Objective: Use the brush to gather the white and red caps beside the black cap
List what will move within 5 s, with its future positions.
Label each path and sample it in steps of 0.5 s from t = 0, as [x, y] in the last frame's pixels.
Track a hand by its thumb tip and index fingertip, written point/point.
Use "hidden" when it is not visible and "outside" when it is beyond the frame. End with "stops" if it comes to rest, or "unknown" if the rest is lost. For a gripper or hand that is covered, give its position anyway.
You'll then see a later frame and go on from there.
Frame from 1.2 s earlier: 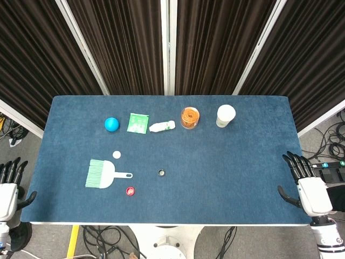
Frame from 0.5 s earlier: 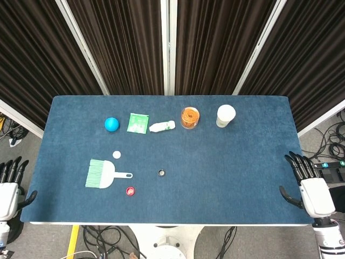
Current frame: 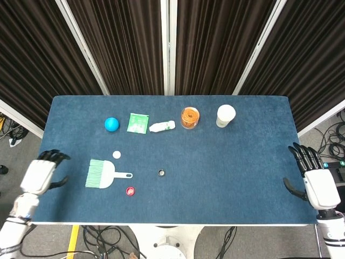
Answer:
mint green hand brush: [105, 174] [105, 174] [105, 174] [105, 174] [104, 174] [104, 175] [104, 174] [104, 161] [112, 153] [133, 161] [152, 169]
left robot hand: [68, 176]/[70, 158] [93, 176]/[98, 161] [113, 176]/[120, 164] [121, 176]/[128, 166] [121, 177]/[127, 168] [119, 178]/[125, 168] [116, 175]/[120, 162] [113, 158]/[113, 146] [121, 149]/[121, 137] [144, 158]/[145, 146] [162, 166]/[164, 154]
right robot hand: [285, 178]/[288, 146] [287, 176]/[292, 145] [290, 176]/[296, 144] [291, 176]/[298, 144] [292, 176]/[299, 144] [292, 177]/[299, 145] [293, 178]/[300, 146] [293, 179]/[300, 147] stops

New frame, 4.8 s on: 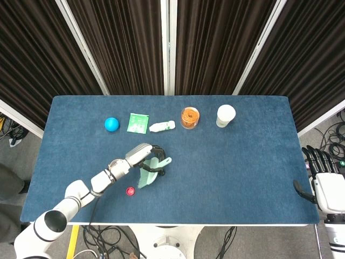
mint green hand brush: [151, 171] [153, 166] [127, 162] [122, 178] [133, 187] [147, 177] [160, 168] [148, 161] [116, 165] stops
red bottle cap: [130, 191] [130, 191] [130, 191] [130, 191] hidden hidden hidden [160, 176] stops
left robot hand: [163, 169]/[164, 156] [161, 162]/[163, 149] [134, 158]/[133, 146] [130, 174]/[129, 163] [143, 184]/[142, 172] [158, 174]/[157, 162] [169, 165]/[169, 153] [157, 159]/[157, 147] [128, 165]/[133, 152] [123, 162]/[130, 144] [50, 167]/[46, 145]
right robot hand: [295, 180]/[302, 148] [296, 181]/[303, 148] [292, 178]/[299, 145] [291, 177]/[297, 145] [292, 178]/[299, 146] [294, 179]/[300, 147] [295, 180]/[302, 147] [296, 180]/[304, 147] [294, 180]/[301, 147] [294, 180]/[301, 147] [288, 183]/[294, 152]

